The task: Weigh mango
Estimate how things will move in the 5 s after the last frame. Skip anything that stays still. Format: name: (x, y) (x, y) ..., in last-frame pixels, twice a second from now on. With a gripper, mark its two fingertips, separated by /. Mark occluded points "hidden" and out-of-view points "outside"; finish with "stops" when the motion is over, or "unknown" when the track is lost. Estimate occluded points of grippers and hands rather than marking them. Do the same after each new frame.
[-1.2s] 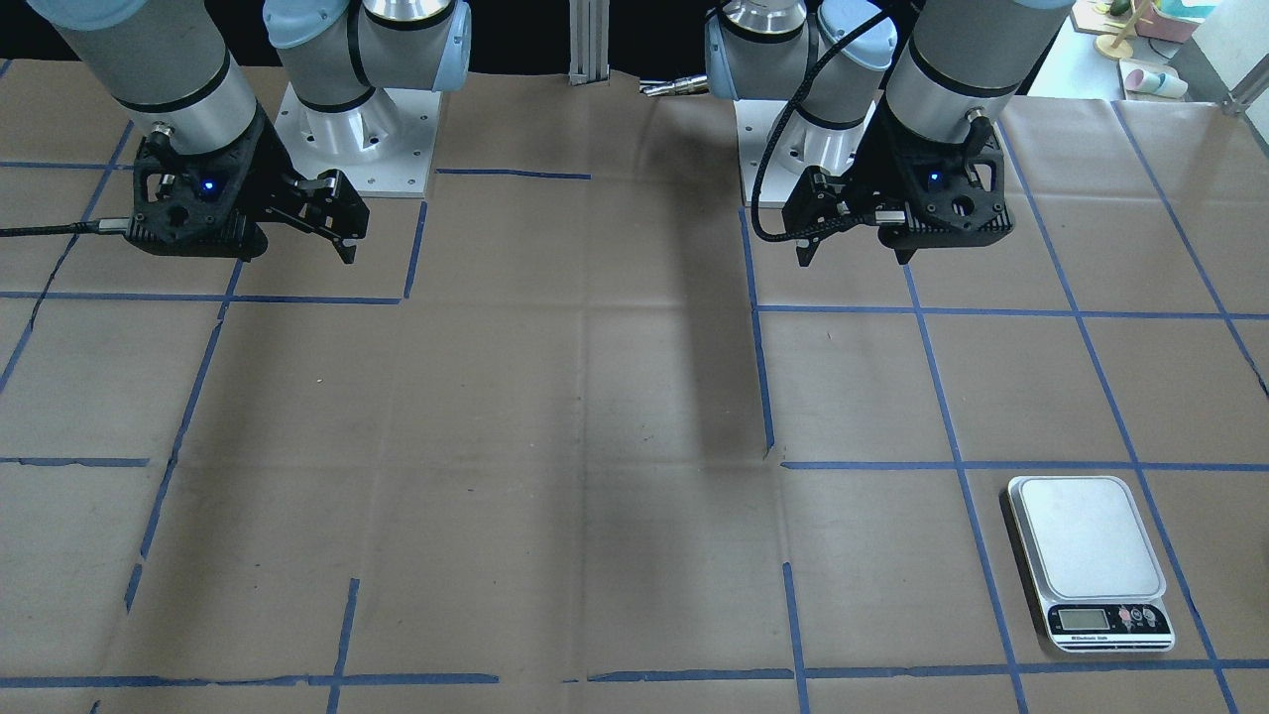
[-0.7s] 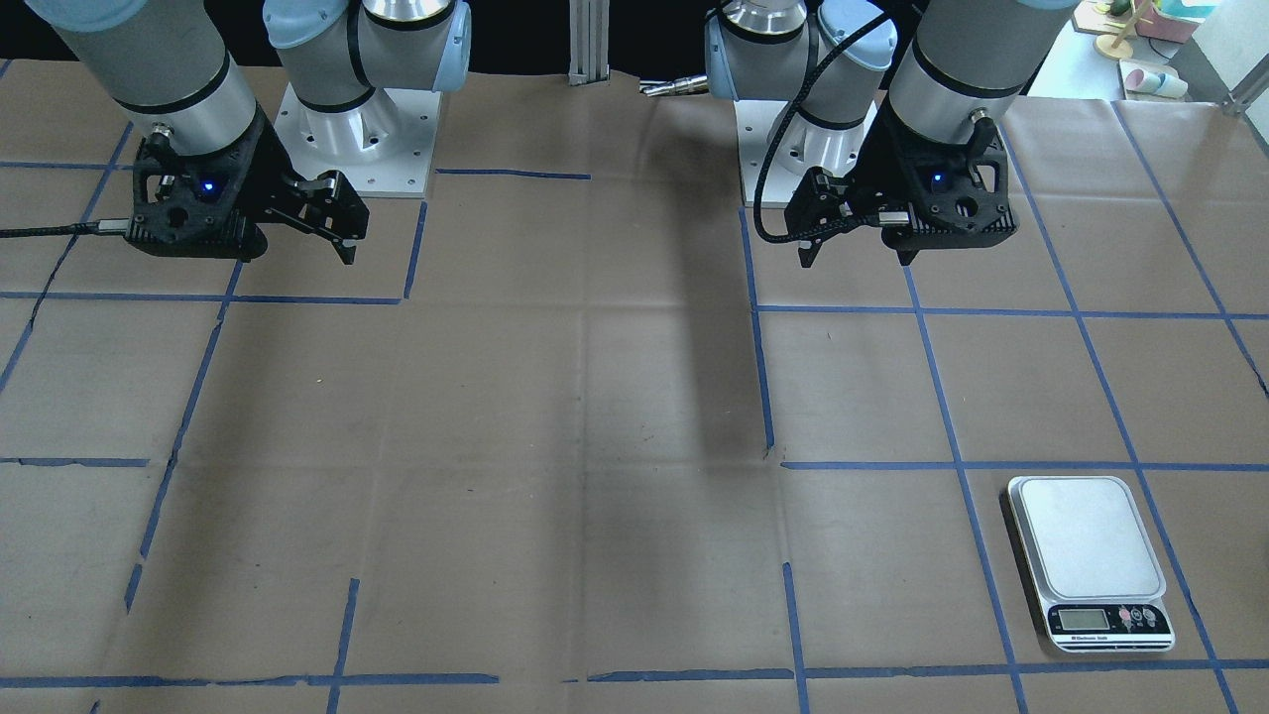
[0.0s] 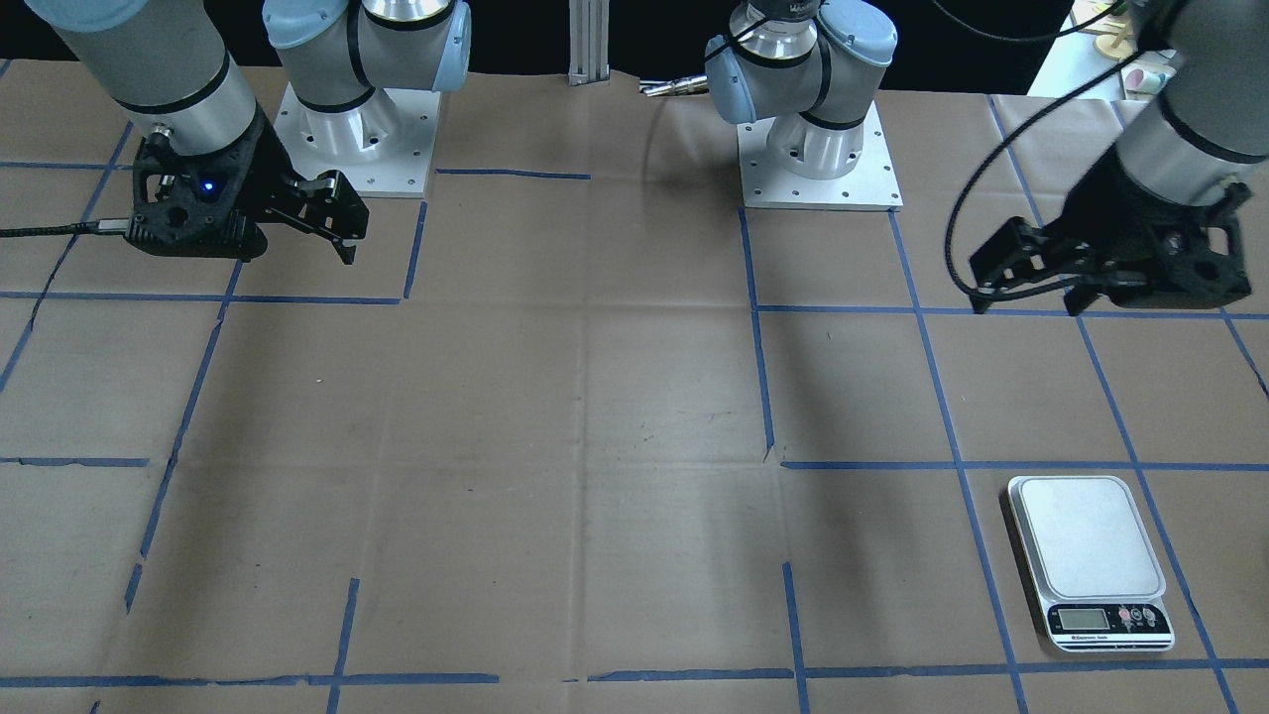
robot's left gripper: (1060, 311)/(975, 308) outside/(1195, 390) outside outside outside outside outside outside (1227, 529)/(1183, 535) (1125, 518)/(1081, 526) (1135, 523)/(1076, 533)

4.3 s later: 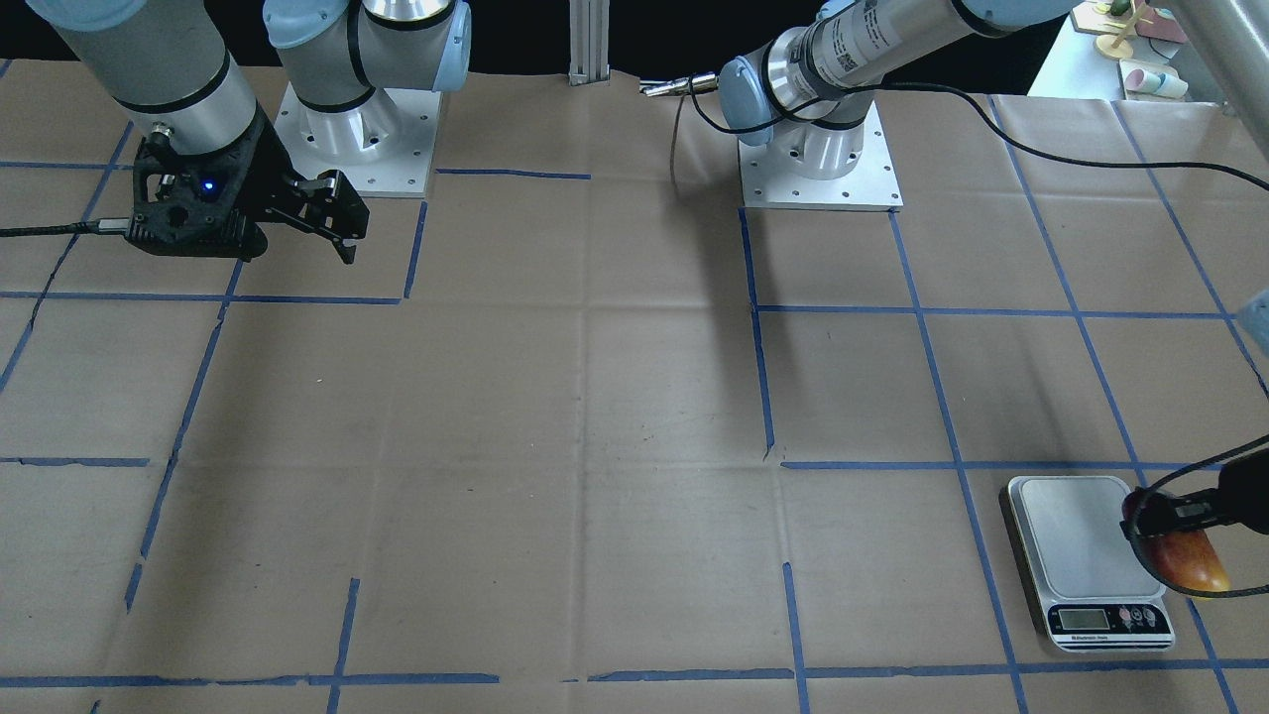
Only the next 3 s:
red-yellow mango: (1184, 549) (1159, 546) (1135, 542) (1116, 539) stops
robot's left gripper: (1161, 523)/(1117, 530) (1113, 521)/(1067, 528) (1157, 512)/(1089, 523) (1099, 441)/(1027, 459) (971, 345)/(892, 362) (918, 316)/(833, 327) (894, 306)/(804, 307)

